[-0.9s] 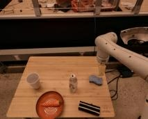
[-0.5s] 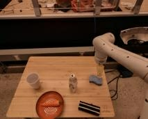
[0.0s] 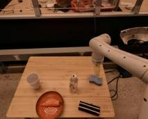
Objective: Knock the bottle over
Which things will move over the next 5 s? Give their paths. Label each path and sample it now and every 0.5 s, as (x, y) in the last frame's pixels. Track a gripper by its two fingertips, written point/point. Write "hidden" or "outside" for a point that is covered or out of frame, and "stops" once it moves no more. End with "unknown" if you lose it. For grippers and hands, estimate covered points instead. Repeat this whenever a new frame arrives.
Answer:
robot's right gripper: (96, 77)/(92, 64) (94, 78)/(90, 65) (91, 79)/(87, 66) (90, 80)/(85, 67) (88, 82)/(84, 68) (87, 83)/(83, 69) (86, 84)/(82, 70) (85, 86)/(81, 71) (84, 87)/(80, 72) (83, 88)/(79, 73) (82, 88)/(77, 74)

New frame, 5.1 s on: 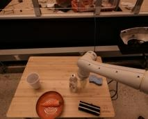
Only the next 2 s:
clear plastic bottle: (73, 83) (73, 83) (73, 83) (72, 84) (70, 85)
robot's right gripper: (82, 89)/(77, 74) (81, 89)/(75, 75) (80, 89)/(75, 77) (78, 85)/(76, 81) (73, 84)/(73, 83)

